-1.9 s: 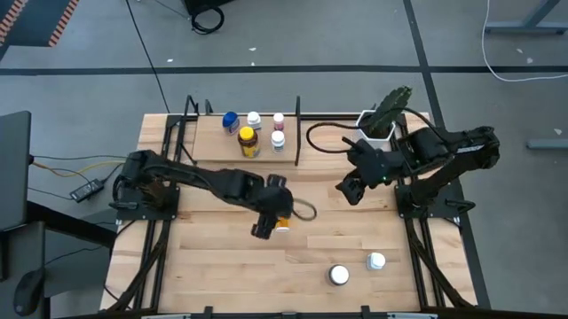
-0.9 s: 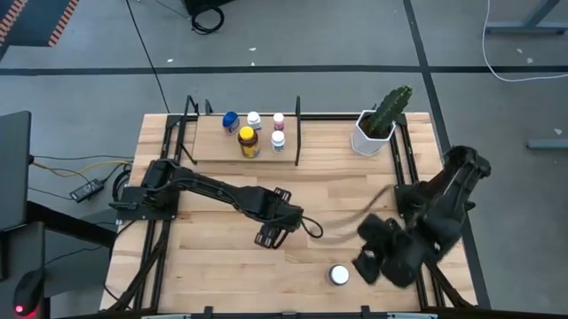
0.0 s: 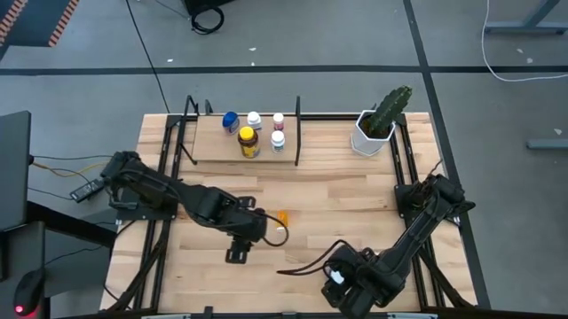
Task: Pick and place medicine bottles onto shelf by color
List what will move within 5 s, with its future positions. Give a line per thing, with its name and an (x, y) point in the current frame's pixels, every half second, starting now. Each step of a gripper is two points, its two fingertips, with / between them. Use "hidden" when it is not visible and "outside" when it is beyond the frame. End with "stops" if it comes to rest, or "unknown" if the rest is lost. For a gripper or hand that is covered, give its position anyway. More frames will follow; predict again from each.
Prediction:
robot's left gripper: (255, 230)/(252, 245) (235, 227)/(234, 242) (230, 233)/(230, 248) stops
robot's right gripper: (328, 283)/(346, 267) (323, 277)/(344, 267) (319, 276)/(338, 267) (329, 290)/(349, 280) (329, 289)/(348, 280) (333, 289)/(351, 281) (332, 286)/(348, 279) (330, 286)/(345, 279) (331, 290)/(348, 282) (330, 291)/(345, 284) (302, 254)/(315, 246)

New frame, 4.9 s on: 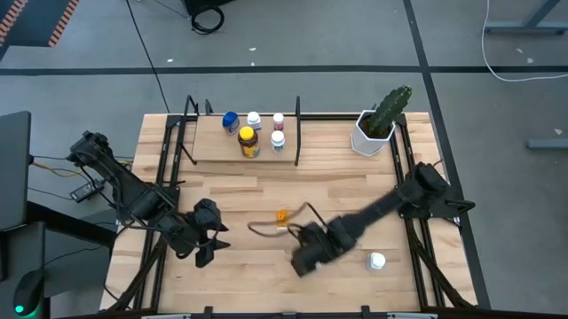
large white-capped bottle: hidden (302, 201) (294, 194) (284, 185) (285, 185) (285, 185) (285, 185) (285, 186) (285, 186) (285, 186) hidden
robot's left gripper: (228, 231)/(230, 246) (225, 228)/(226, 242) (234, 203)/(240, 214) (241, 182)/(249, 190) (244, 180)/(252, 191) (259, 170)/(268, 185) (277, 168)/(288, 186) (283, 173)/(293, 191) (286, 176)/(295, 193) (286, 179)/(293, 189) (273, 172)/(280, 184)
robot's right gripper: (307, 264)/(320, 256) (302, 218)/(313, 210) (287, 193)/(295, 183) (288, 189)/(294, 177) (287, 193)/(296, 178) (302, 165)/(313, 151) (320, 147)/(332, 133) (329, 153)/(340, 136) stops

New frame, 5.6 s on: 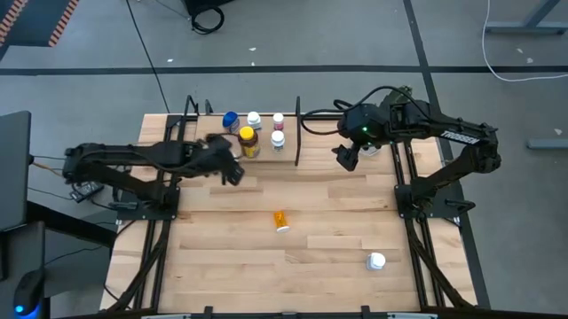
robot's left gripper: (228, 155)/(239, 163) (219, 141)/(232, 145) (214, 132)/(227, 134) (219, 132)/(233, 134) (218, 130)/(233, 134) (223, 113)/(239, 122) (250, 149)/(260, 162) (268, 171)/(274, 187) (274, 201)/(273, 221) (273, 206)/(273, 226) (267, 210)/(266, 229)
robot's right gripper: (332, 151)/(342, 133) (332, 144)/(344, 127) (334, 137)/(347, 120) (334, 135)/(348, 119) (335, 136)/(348, 120) (334, 136)/(349, 121) (348, 170)/(359, 153) (353, 204)/(368, 191) (352, 240)/(371, 234) (367, 264)/(390, 261) (369, 266)/(391, 262)

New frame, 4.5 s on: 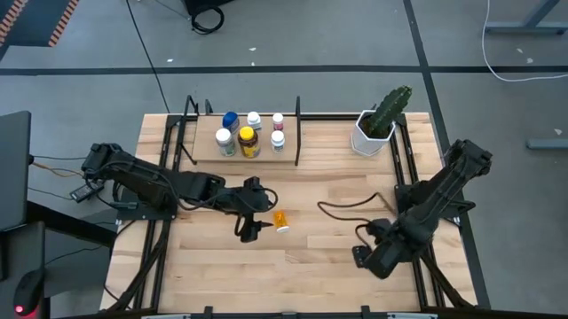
robot's left gripper: (273, 206)/(273, 226) (267, 210)/(266, 229) (266, 208)/(266, 228) (266, 206)/(267, 226) (263, 197)/(265, 216) (260, 189)/(263, 207) (254, 179)/(260, 196) (247, 179)/(254, 196) (246, 180)/(253, 195) (250, 180)/(257, 195) (264, 173)/(271, 189)
robot's right gripper: (367, 264)/(390, 261) (369, 266)/(391, 262) (368, 266)/(388, 263) (370, 266)/(385, 263) (367, 253)/(379, 250) (343, 224)/(353, 219) (326, 206)/(334, 200) (308, 204)/(315, 197) (301, 202)/(308, 195) (300, 203)/(310, 192) (312, 181)/(325, 171)

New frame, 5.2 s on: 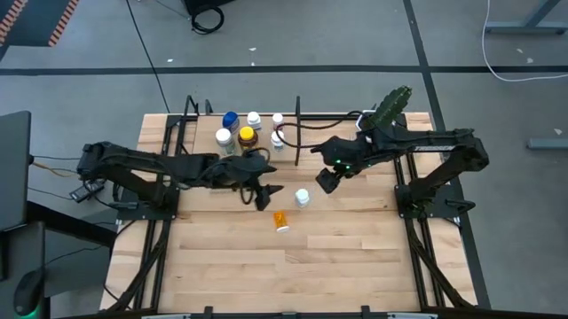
robot's left gripper: (277, 169)/(284, 186) (294, 175)/(300, 192) (301, 181)/(310, 201) (301, 185)/(310, 204) (302, 187)/(309, 202) (301, 189)/(307, 203) (302, 187)/(309, 202) (304, 190)/(308, 199) (300, 185)/(305, 194) (253, 166)/(261, 173) (211, 158)/(222, 161)
robot's right gripper: (321, 180)/(333, 170) (323, 181)/(334, 169) (323, 189)/(332, 175) (327, 191)/(335, 176) (329, 194)/(337, 179) (330, 195)/(338, 181) (331, 196)/(340, 181) (331, 195)/(340, 181) (332, 195)/(340, 181) (329, 187)/(337, 171) (327, 186)/(335, 171)

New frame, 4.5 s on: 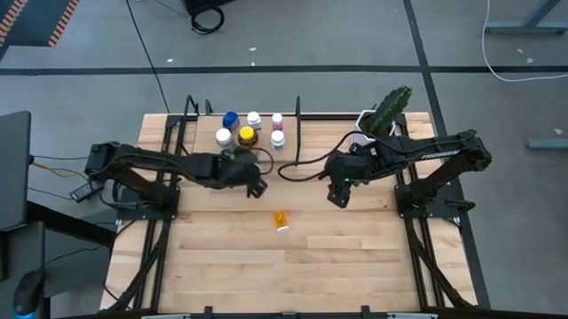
small white bottle: hidden hidden (208, 164) (207, 154) (210, 151) hidden hidden hidden hidden hidden hidden
robot's left gripper: (253, 166)/(261, 173) (211, 158)/(222, 161) (201, 161)/(211, 163) (203, 148)/(213, 149) (200, 146)/(211, 147) (197, 143)/(208, 143) (197, 141)/(209, 139) (198, 140)/(210, 139) (198, 143)/(212, 141) (199, 129)/(213, 132) (206, 140)/(216, 149)
robot's right gripper: (329, 187)/(337, 171) (327, 186)/(335, 171) (326, 181)/(334, 166) (323, 175)/(333, 161) stops

